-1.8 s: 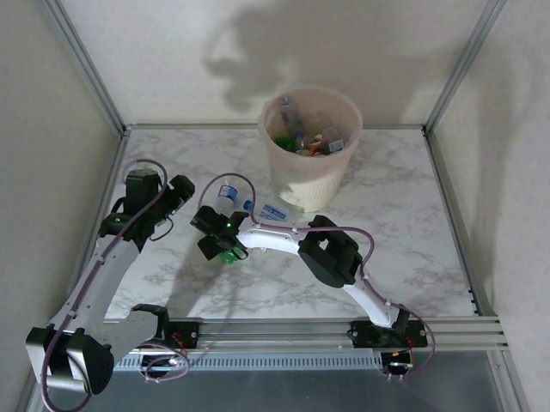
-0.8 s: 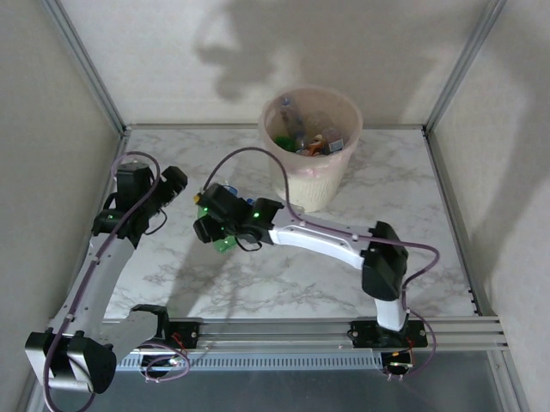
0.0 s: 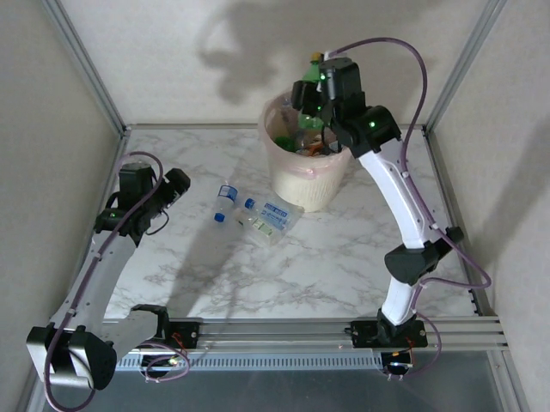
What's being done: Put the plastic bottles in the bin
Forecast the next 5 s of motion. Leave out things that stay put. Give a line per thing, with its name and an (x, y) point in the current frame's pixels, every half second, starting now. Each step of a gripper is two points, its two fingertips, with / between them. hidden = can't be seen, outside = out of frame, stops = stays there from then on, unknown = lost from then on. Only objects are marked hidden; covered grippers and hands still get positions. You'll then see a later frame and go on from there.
green bottle with yellow cap: (312, 94) (306, 111) (300, 129) (297, 139) stops
water bottle with dark blue label: (227, 197) (227, 197) (227, 197) (227, 197) (227, 197) (228, 197) (229, 197) (228, 194) (225, 181) (226, 165) (232, 160)
left gripper: (185, 173)/(180, 196) (192, 173)/(186, 195) (199, 174)/(193, 194) (211, 175)/(202, 192) (230, 177)/(215, 187) (241, 183)/(222, 186) (240, 190)/(220, 189) (238, 187)/(219, 186) (234, 167)/(219, 173) (232, 142)/(223, 157) (236, 136)/(228, 152)
right gripper: (297, 97)/(316, 97) (296, 108)/(314, 111) (296, 119)/(312, 125) (290, 139)/(304, 146) (276, 169)/(286, 178) (266, 188)/(274, 197) (263, 189)/(271, 199) (262, 191)/(270, 201) (256, 194)/(264, 204) (235, 191)/(244, 200) (225, 180)/(235, 189)

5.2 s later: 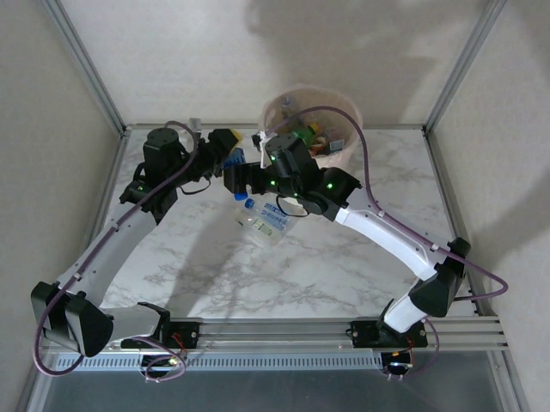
water bottle with dark blue label: (235, 160) (241, 159) (266, 133) (292, 107) (305, 113) (309, 136) stops
left gripper: (238, 135)/(230, 152) (243, 134)/(235, 152) (233, 118)/(223, 140) (225, 116)/(215, 141) (227, 146)/(216, 168) (226, 155)/(215, 175) (223, 156)/(214, 176) (217, 157)/(209, 178) (215, 162)/(206, 183) stops
right gripper: (225, 176)/(235, 185) (225, 177)/(241, 181) (250, 152)/(267, 154) (274, 127)/(294, 129) (284, 122)/(305, 126) (276, 139)/(296, 147) (250, 195)/(263, 203) (246, 233)/(260, 219) (248, 241)/(262, 222) (250, 245)/(261, 227) (247, 248)/(259, 232)

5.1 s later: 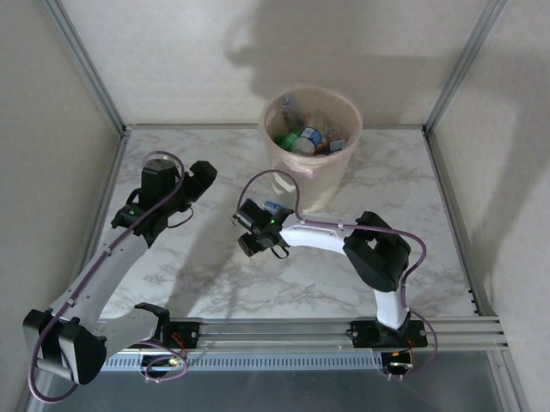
clear bottle with white and green label: (250, 235) (239, 222) (246, 183) (314, 85) (323, 106) (332, 126) (335, 128) (337, 125) (337, 122) stops
left gripper: (212, 166)/(204, 186) (207, 165)/(199, 185) (207, 164)/(199, 185) (208, 166)/(200, 187) (209, 168)/(199, 192) (210, 170)/(198, 196) (210, 170)/(197, 199) (211, 171)/(197, 201) (212, 171)/(197, 201) (212, 173)/(198, 202) (236, 181)/(220, 209)
right gripper: (247, 249)/(259, 233) (235, 244)/(252, 229) (242, 214)/(261, 203) (299, 115)/(320, 114) (309, 114)/(329, 118) (319, 113)/(338, 122) (328, 112)/(344, 121) (336, 110)/(350, 120) (335, 110)/(348, 120) (336, 130)/(350, 135) (328, 125)/(340, 135)

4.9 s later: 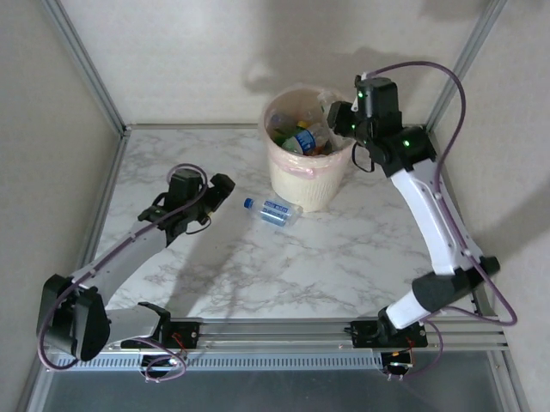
Pocari Sweat bottle with blue cap: (274, 212) (274, 212) (274, 212) (274, 212) (273, 214) (268, 209) (260, 192) (262, 182) (269, 179) (272, 174) (279, 162)
left gripper: (231, 179)/(216, 206) (250, 188)/(233, 218) (256, 190)/(239, 215) (259, 194)/(245, 214) (257, 198)/(249, 210) (250, 191)/(244, 201) (244, 165)/(239, 176) (250, 149)/(246, 159) (261, 144)/(256, 153) (265, 135)/(260, 148) (254, 114)/(246, 133)
right gripper: (329, 118)/(342, 127) (322, 150)/(333, 160) (313, 162)/(324, 172) (312, 164)/(323, 174) (313, 164)/(324, 174) (307, 166)/(318, 176) (286, 172)/(295, 182) (266, 181)/(275, 190) (261, 183)/(271, 190) (264, 180)/(273, 187) (271, 171)/(281, 177)

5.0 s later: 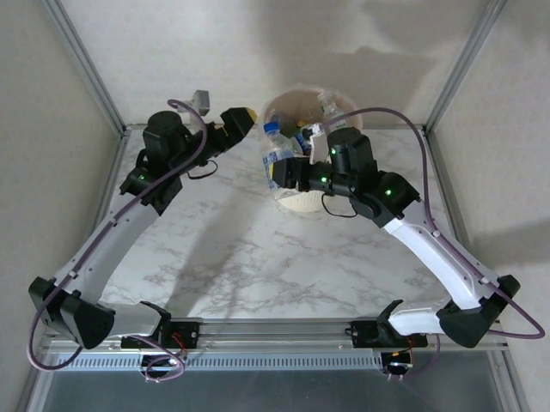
Pocari Sweat bottle with blue cap: (279, 162) (300, 87) (301, 102) (298, 109) (296, 115) (294, 120) stops
left gripper: (254, 114)/(246, 133) (219, 116)/(210, 140) (210, 126)/(201, 150) (204, 129)/(195, 152) (199, 132)/(189, 155) (192, 141)/(178, 163) (177, 178)/(145, 198) (173, 188)/(134, 205) (177, 189)/(138, 204) (181, 196)/(141, 208) (182, 195)/(143, 207)
right gripper: (271, 171)/(281, 177) (290, 92)/(305, 97) (291, 97)/(306, 106) (299, 115)/(313, 124) (307, 133)/(320, 142) (324, 155)/(339, 167) (378, 193)/(405, 219) (392, 203)/(427, 227) (380, 198)/(418, 213) (372, 197)/(411, 204) (371, 197)/(410, 203)

